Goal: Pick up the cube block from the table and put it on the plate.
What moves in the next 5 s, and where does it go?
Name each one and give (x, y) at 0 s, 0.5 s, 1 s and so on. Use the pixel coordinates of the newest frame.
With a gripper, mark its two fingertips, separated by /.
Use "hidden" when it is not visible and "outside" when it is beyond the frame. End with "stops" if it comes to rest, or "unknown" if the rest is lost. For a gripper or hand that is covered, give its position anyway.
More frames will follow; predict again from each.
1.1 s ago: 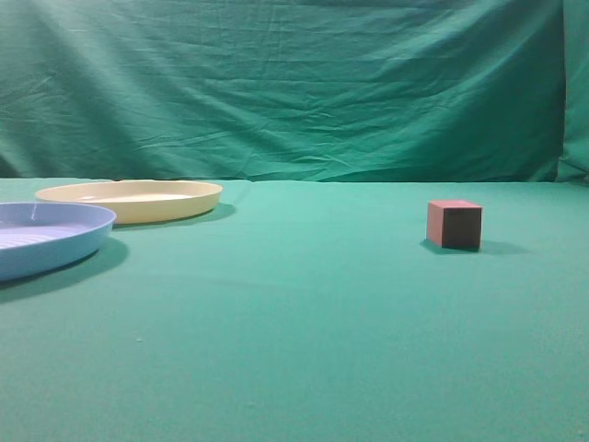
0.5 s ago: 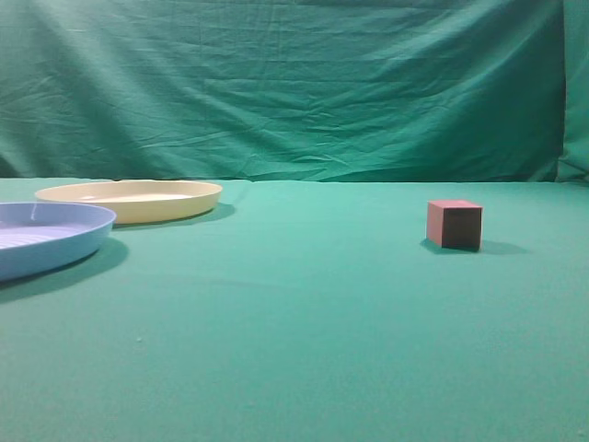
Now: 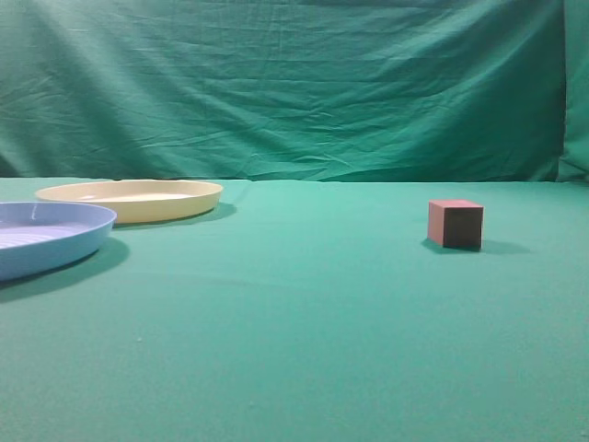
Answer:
reddish-brown cube block: (455, 224) (455, 224) (455, 224) (455, 224) (455, 224) (412, 144) (233, 125) (168, 176) (168, 197) stops
black robot gripper: outside outside outside outside (408, 244)/(473, 230) (377, 157)/(422, 147) (205, 132)/(243, 124) (112, 167)/(175, 152) outside outside outside

